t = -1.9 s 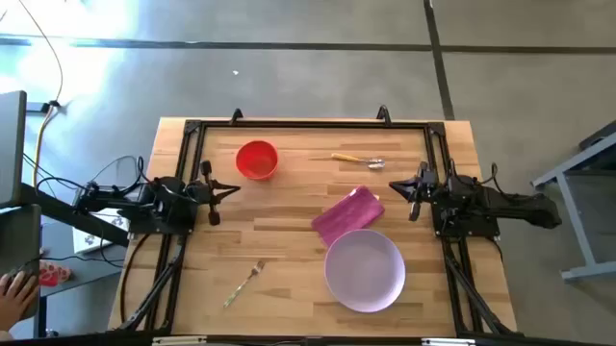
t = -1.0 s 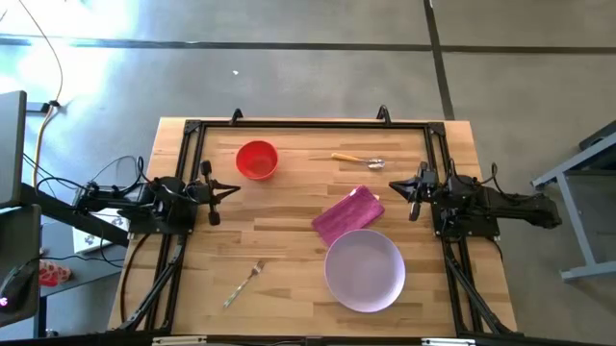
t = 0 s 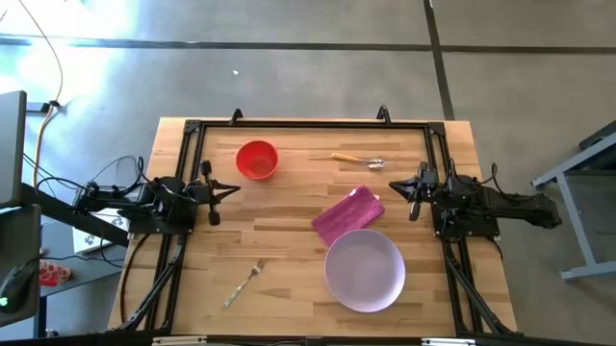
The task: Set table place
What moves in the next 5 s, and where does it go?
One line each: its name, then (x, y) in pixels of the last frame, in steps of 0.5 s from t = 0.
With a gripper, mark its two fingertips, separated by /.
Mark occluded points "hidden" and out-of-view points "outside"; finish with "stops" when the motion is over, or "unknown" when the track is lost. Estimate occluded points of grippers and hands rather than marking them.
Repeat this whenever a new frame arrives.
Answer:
robot's left gripper: (241, 189)/(241, 189) (241, 189)/(241, 189) (242, 194)/(242, 194) (237, 173)/(237, 173) (240, 172)/(240, 172) (235, 159)/(235, 159) (250, 146)/(251, 150) (246, 140)/(249, 149) (242, 148)/(245, 157) (244, 153)/(246, 159) (253, 156)/(253, 156)
robot's right gripper: (389, 185)/(389, 185) (389, 185)/(389, 185) (389, 185)/(389, 185) (389, 183)/(389, 183) (398, 163)/(398, 163) (388, 157)/(388, 157) (397, 143)/(400, 140) (389, 147)/(393, 143) (384, 147)/(389, 143) stops

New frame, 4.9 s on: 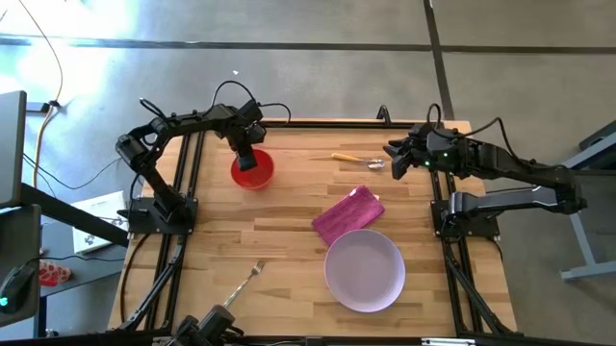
red bowl: (252, 169) (280, 154) (292, 144) (290, 142) (290, 144) (293, 146) (295, 145) (315, 151) (349, 176) (365, 230) (366, 257)
robot's left gripper: (249, 156)/(249, 157) (280, 139)/(280, 139) (290, 117)/(290, 117) (287, 120)/(287, 120) (289, 121)/(289, 121) (292, 123)/(292, 123) (293, 123)/(293, 123) (279, 104)/(281, 117) (266, 104)/(267, 117) stops
robot's right gripper: (383, 148)/(388, 144) (366, 145)/(366, 145) (340, 128)/(340, 128) (317, 146)/(320, 142) (306, 138)/(313, 129) (309, 140)/(317, 131) (313, 136)/(313, 136) (316, 139)/(316, 139) (366, 152)/(366, 152) (383, 217)/(383, 217) (377, 261)/(377, 261)

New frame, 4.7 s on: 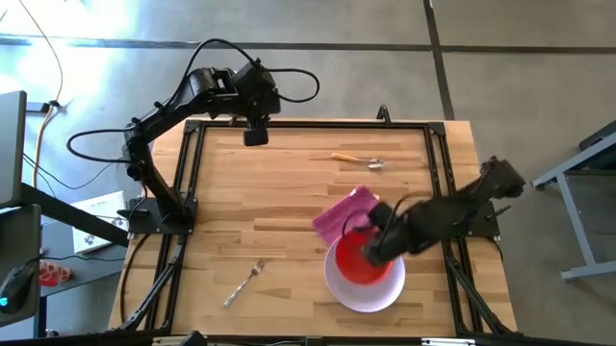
red bowl: (364, 257) (367, 258) (370, 259) (372, 261) (368, 269) stops
robot's left gripper: (267, 105)/(268, 118) (268, 108)/(268, 121) (268, 110)/(268, 123) (269, 112)/(269, 125) (269, 112)/(269, 125) (268, 112)/(269, 125) (268, 112)/(269, 125) (268, 111)/(269, 125) (267, 111)/(268, 124) (268, 111)/(269, 124) (310, 177)/(310, 177)
robot's right gripper: (382, 239)/(382, 239) (381, 261)/(381, 261) (388, 258)/(388, 258) (390, 251)/(390, 251) (388, 258)/(388, 258) (380, 259)/(381, 258) (379, 257)/(380, 257) (375, 255)/(376, 254) (375, 256)/(378, 253) (376, 252)/(382, 248) (385, 230)/(385, 229)

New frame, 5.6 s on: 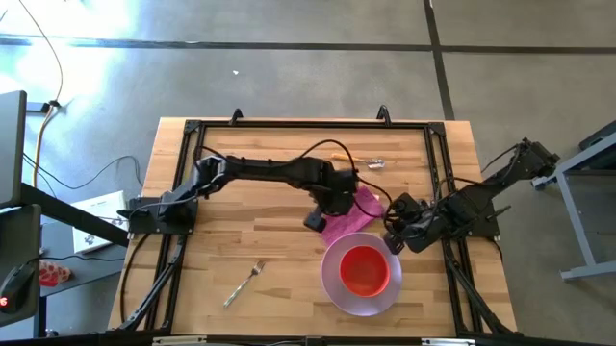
folded pink cloth: (347, 216) (347, 216) (347, 216) (325, 201) (315, 198) (313, 199) (313, 199) (313, 199) (273, 196) stops
robot's left gripper: (334, 212)/(334, 212) (346, 216)/(346, 216) (346, 216)/(346, 216) (320, 197)/(320, 197) (314, 187)/(314, 187) (303, 182)/(303, 182) (300, 203)/(300, 203) (300, 206)/(300, 206) (261, 206)/(261, 206) (286, 183)/(286, 183) (282, 181)/(282, 181)
robot's right gripper: (386, 227)/(386, 227) (398, 193)/(398, 193) (398, 191)/(398, 191) (397, 191)/(397, 191) (397, 192)/(397, 192) (397, 191)/(397, 191) (398, 179)/(398, 179) stops

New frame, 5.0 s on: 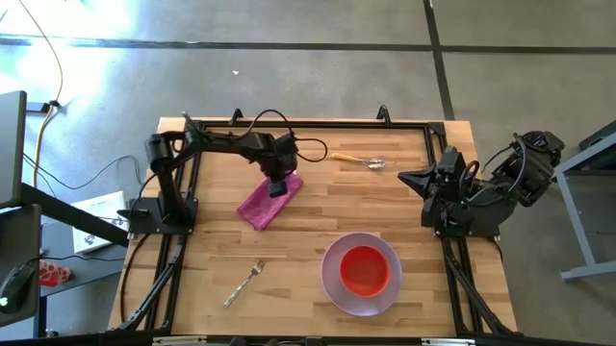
folded pink cloth: (269, 198) (249, 197) (248, 196) (247, 196) stops
robot's left gripper: (282, 181)/(282, 181) (251, 175)/(251, 175) (258, 165)/(258, 165) (252, 176)/(252, 176) (238, 174)/(238, 174) (253, 164)/(253, 164) (261, 149)/(261, 149) (255, 160)/(255, 160) (256, 159)/(256, 159) (262, 157)/(262, 157) (262, 157)/(262, 157)
robot's right gripper: (399, 176)/(399, 176) (399, 176)/(399, 176) (399, 176)/(399, 176) (399, 176)/(399, 176) (399, 176)/(399, 176) (399, 171)/(399, 171) (391, 212)/(391, 212) (388, 214)/(388, 214) (410, 254)/(410, 254) (408, 295)/(408, 295) (409, 291)/(409, 291)

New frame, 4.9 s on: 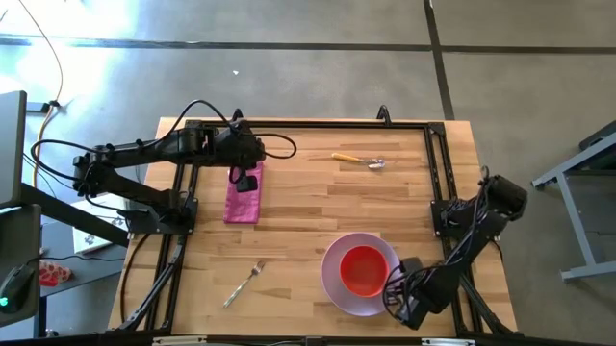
red bowl: (364, 271) (363, 271) (345, 262) (328, 257) (321, 257) stops
lavender plate: (361, 274) (360, 274) (342, 266) (326, 262) (320, 262) stops
robot's left gripper: (262, 157)/(262, 157) (262, 157)/(262, 157) (260, 159)/(260, 159) (258, 160)/(258, 160) (257, 163)/(257, 163) (257, 163)/(257, 163) (258, 226)/(258, 226) (268, 228)/(268, 228) (274, 166)/(274, 166) (271, 154)/(271, 154) (270, 155)/(270, 155)
robot's right gripper: (409, 293)/(409, 293) (403, 291)/(403, 291) (386, 273)/(386, 273) (364, 248)/(364, 248) (355, 216)/(355, 216) (332, 213)/(332, 213) (349, 188)/(349, 188) (381, 224)/(381, 224) (362, 276)/(362, 276) (349, 307)/(349, 307) (339, 306)/(339, 306)

